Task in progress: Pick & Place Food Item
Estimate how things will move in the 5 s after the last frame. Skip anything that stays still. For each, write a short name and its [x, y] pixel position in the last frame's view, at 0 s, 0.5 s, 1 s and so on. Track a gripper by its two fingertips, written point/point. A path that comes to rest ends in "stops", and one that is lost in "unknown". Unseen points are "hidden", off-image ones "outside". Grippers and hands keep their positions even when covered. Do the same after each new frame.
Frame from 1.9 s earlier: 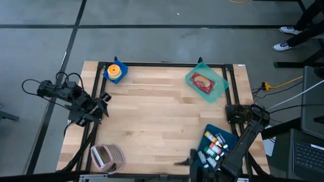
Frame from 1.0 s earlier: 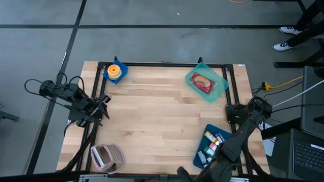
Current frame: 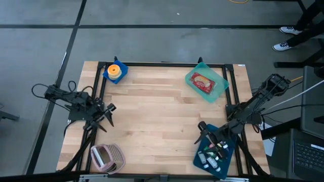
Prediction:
robot's left gripper: [113, 127]/[107, 132] [122, 123]/[117, 129] [122, 123]/[117, 129] [120, 124]/[115, 130] [118, 127]/[112, 133] [118, 127]/[112, 133] [117, 128]/[112, 133] [117, 128]/[111, 134] [118, 127]/[113, 132] [120, 124]/[116, 130] [127, 114]/[123, 120]
robot's right gripper: [199, 154]/[194, 145] [201, 147]/[196, 139] [208, 141]/[203, 133] [234, 126]/[226, 118] [268, 99]/[258, 94] [284, 94]/[274, 88] [242, 127]/[234, 120] [222, 140]/[216, 133] [212, 133]/[208, 126] [202, 110]/[203, 102] [202, 100]/[204, 93]

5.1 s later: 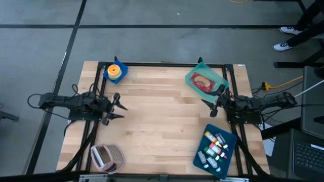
robot's left gripper: [127, 111]/[125, 118] [129, 103]/[128, 109] stops

